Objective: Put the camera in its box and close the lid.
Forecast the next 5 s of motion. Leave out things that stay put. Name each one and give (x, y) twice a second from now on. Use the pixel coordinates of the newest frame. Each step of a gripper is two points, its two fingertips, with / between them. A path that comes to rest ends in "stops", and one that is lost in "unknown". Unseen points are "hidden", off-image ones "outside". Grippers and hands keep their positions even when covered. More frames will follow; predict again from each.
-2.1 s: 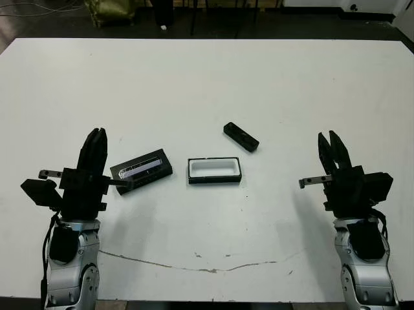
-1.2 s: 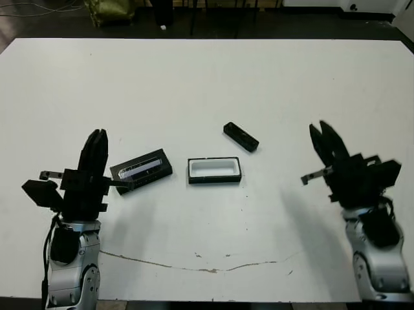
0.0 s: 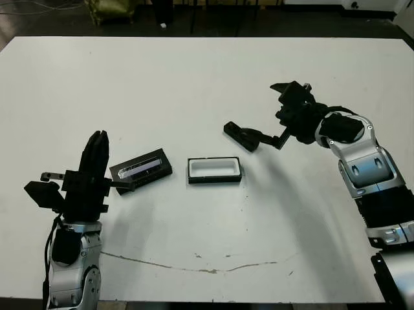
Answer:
small black camera: (241, 137) (241, 137) (241, 137) (241, 137) (241, 137) (242, 137) (244, 136) (244, 114) (235, 117) (223, 130) (216, 154)
right gripper: (240, 130)/(270, 87) (241, 140)/(263, 98) (239, 144)/(259, 107) (235, 145)/(255, 115) (236, 145)/(250, 126) (240, 146)/(248, 134) (242, 145)/(250, 134) (245, 124)/(251, 113) (238, 127)/(242, 112) (229, 141)/(231, 123) (225, 163)/(222, 145)

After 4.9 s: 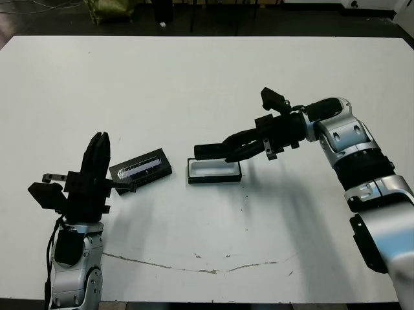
small black camera: (216, 152) (217, 161) (215, 165) (212, 166) (212, 160) (214, 150) (213, 152) (217, 157) (217, 158) (216, 161) (213, 166)
right gripper: (224, 161)/(222, 143) (227, 169)/(222, 153) (226, 174)/(221, 157) (222, 175)/(217, 158) (221, 169)/(216, 152) (224, 160)/(219, 141) (223, 162)/(219, 144) (227, 166)/(223, 149) (226, 168)/(222, 150) (225, 170)/(221, 153) (224, 173)/(220, 157)

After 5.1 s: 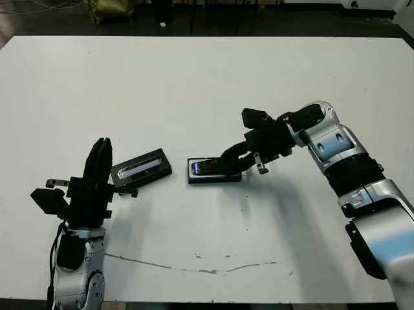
right gripper: (224, 174)/(219, 158) (222, 175)/(217, 157) (219, 174)/(214, 156) (219, 174)/(213, 154) (217, 177)/(211, 143) (216, 169)/(215, 125) (226, 135)/(236, 109) (230, 130)/(240, 116) (227, 140)/(232, 133) (223, 156)/(226, 149) (236, 164)/(237, 157)

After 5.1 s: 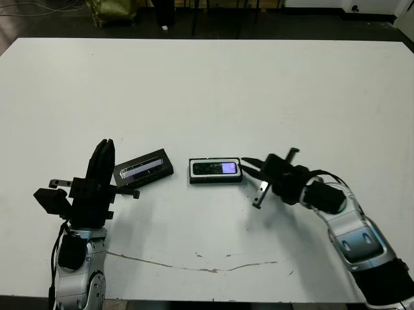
left gripper: (105, 139)/(111, 139) (104, 138)/(110, 138) (87, 114)/(94, 116) (101, 116)/(113, 125) (115, 118)/(132, 139) (126, 129)/(143, 165) (130, 142)/(139, 179) (131, 149)/(136, 185) (131, 154)/(136, 191) (128, 156)/(137, 189) (126, 158)/(135, 181)
right gripper: (239, 165)/(241, 158) (270, 130)/(278, 125) (327, 116)/(334, 112) (319, 132)/(327, 130) (313, 146)/(321, 144) stops

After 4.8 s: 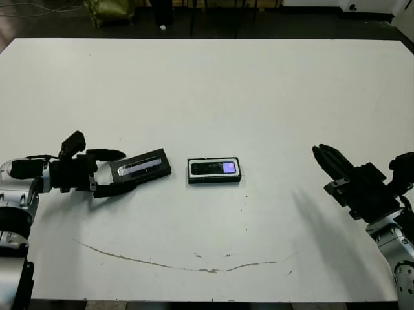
black box lid: (140, 169) (140, 162) (144, 147) (168, 120) (180, 136) (188, 151) (194, 161) (201, 164) (207, 163) (214, 165) (218, 166)
left gripper: (126, 155)/(137, 185) (125, 159)/(132, 176) (126, 146)/(134, 164) (145, 121)/(161, 142) (159, 133)/(172, 154) (167, 144)/(177, 166) (174, 153)/(182, 175) (181, 160)/(189, 181) (188, 159)/(196, 180) (194, 158)/(201, 182) (198, 158)/(204, 181)

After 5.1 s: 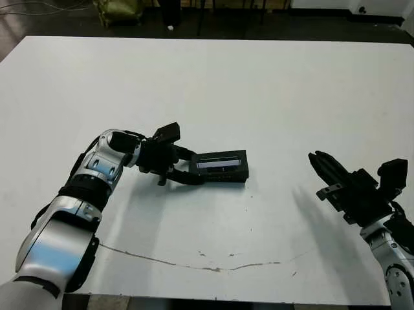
left gripper: (199, 158)/(204, 181) (199, 157)/(204, 181) (201, 152)/(202, 185) (203, 147)/(200, 189) (202, 147)/(200, 189) (204, 146)/(201, 189) (201, 120)/(211, 163) (208, 118)/(223, 141) (215, 131)/(226, 139) (217, 141)/(225, 147) (219, 152)/(223, 156)

